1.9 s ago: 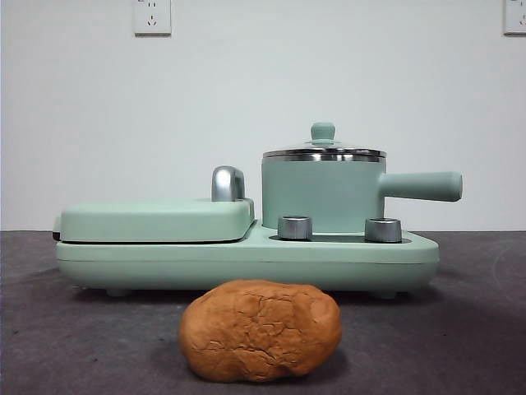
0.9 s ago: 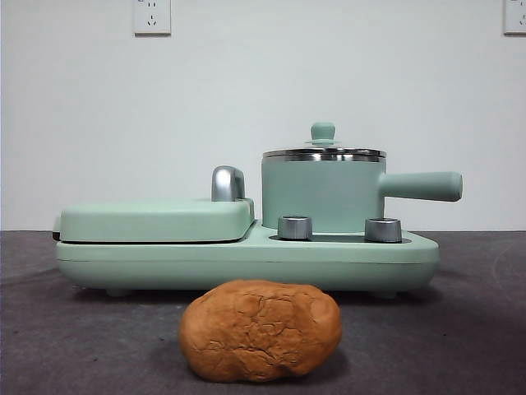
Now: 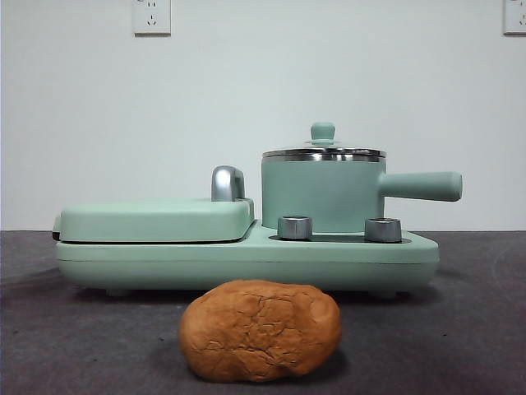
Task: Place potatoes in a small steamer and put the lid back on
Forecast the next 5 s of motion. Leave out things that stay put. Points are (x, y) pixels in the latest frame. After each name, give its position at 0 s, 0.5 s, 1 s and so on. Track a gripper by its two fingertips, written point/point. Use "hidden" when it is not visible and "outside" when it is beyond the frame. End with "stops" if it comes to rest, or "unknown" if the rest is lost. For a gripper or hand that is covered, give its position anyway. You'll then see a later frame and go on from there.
left gripper: outside outside (107, 5)/(113, 2) (113, 5)/(123, 0) (188, 21)/(214, 8) (256, 67)/(282, 59) (297, 99)/(324, 93) (314, 116)/(340, 111) (311, 132)/(341, 129) (323, 140)/(338, 137) (323, 139)/(338, 136)
right gripper: outside outside (439, 29)/(445, 36) (434, 28)/(453, 41) (431, 26)/(455, 44) (430, 25)/(455, 42) (427, 19)/(452, 38) (425, 16)/(450, 35) stops

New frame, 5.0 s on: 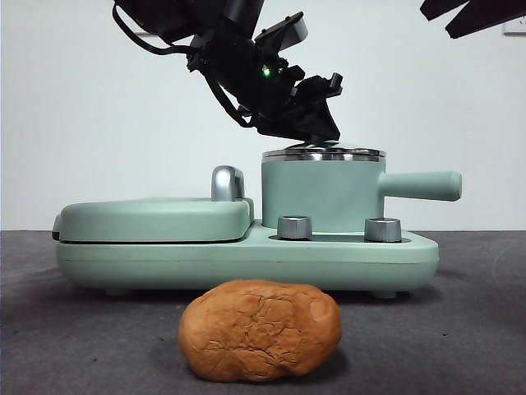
glass lid with green knob: (324, 149) (320, 137) (298, 86) (253, 48) (160, 38) (81, 26) (73, 22) (72, 22) (72, 22) (72, 18) (73, 15)
brown potato: (261, 331) (261, 331) (261, 331) (261, 331) (261, 331) (261, 331) (261, 331) (260, 331) (266, 305) (318, 140) (348, 61)
left gripper: (323, 140)/(338, 137) (320, 127)/(335, 123) (298, 69)/(313, 64) (255, 26)/(273, 25) (168, 14)/(190, 12) (79, 1)/(104, 1) (70, 0)/(95, 0) (69, 0)/(95, 0) (69, 0)/(95, 0) outside outside
right gripper: (424, 16)/(450, 35) (424, 16)/(450, 35) (424, 16)/(450, 35) (426, 18)/(451, 37) (414, 39)/(434, 61) (366, 122)/(383, 137) (298, 222)/(324, 209) (271, 307)/(309, 286) (288, 327)/(324, 304) (327, 147)/(367, 147) (349, 59)/(389, 70)

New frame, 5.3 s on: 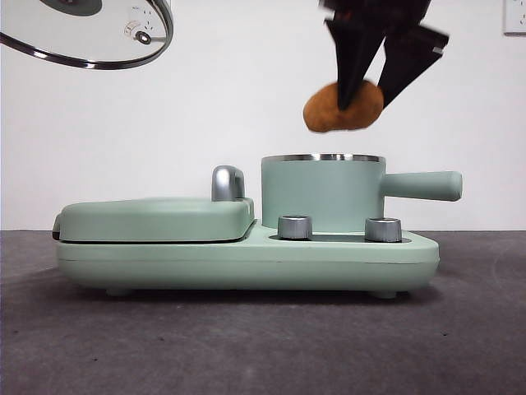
glass lid with green knob: (73, 15) (73, 15) (73, 15) (73, 15) (73, 15) (96, 18) (148, 38) (247, 94) (308, 104) (328, 127) (319, 133)
brown potato: (343, 107) (331, 151) hidden hidden hidden hidden hidden hidden hidden hidden hidden
left gripper: outside outside outside outside outside outside (156, 17)/(179, 16) (247, 75)/(267, 71) (310, 90)/(325, 85) (329, 116)/(344, 111) (320, 123)/(335, 119)
right gripper: (343, 108)/(379, 109) (329, 155)/(361, 155) (324, 176)/(351, 175) (321, 160)/(354, 163) (349, 52)/(381, 64) (428, 2)/(457, 17) (497, 0)/(524, 16) outside outside outside outside

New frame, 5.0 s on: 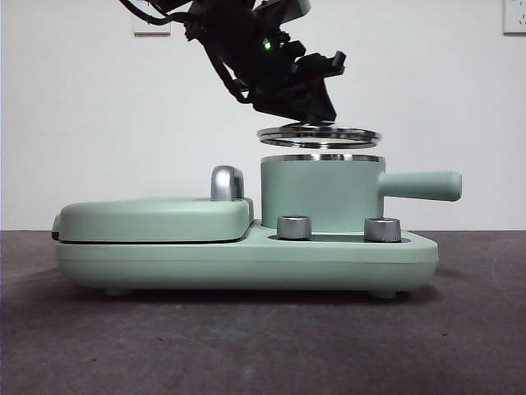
glass lid with green knob: (319, 132) (314, 134) (318, 146) (322, 146) stops
left gripper: (321, 123)/(335, 118) (316, 124)/(330, 120) (319, 136)/(335, 132) (323, 136)/(338, 132) (324, 138)/(339, 134) (324, 140)/(339, 135) (309, 140)/(336, 136) (270, 104)/(305, 89) (203, 65)/(243, 34) (73, 49)/(95, 15) (20, 15)/(27, 1)
right gripper: outside outside outside outside outside outside outside outside outside (481, 46)/(513, 74) (471, 49)/(490, 65)

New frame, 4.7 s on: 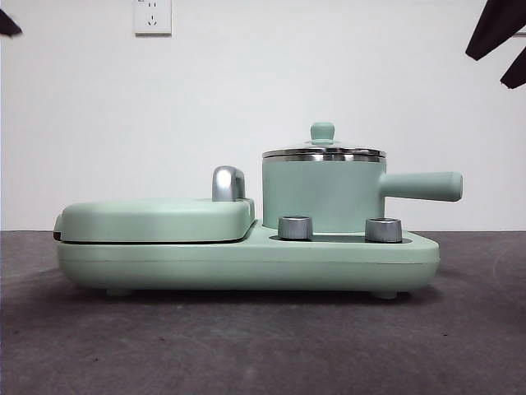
left gripper: (20, 33)/(29, 0) (20, 4)/(26, 1) outside outside outside outside outside outside outside outside outside
right gripper: (470, 56)/(505, 85) (471, 44)/(481, 53) (470, 43)/(480, 52) (470, 43)/(480, 52) (463, 37)/(472, 46) (460, 33)/(469, 42) outside outside outside outside outside

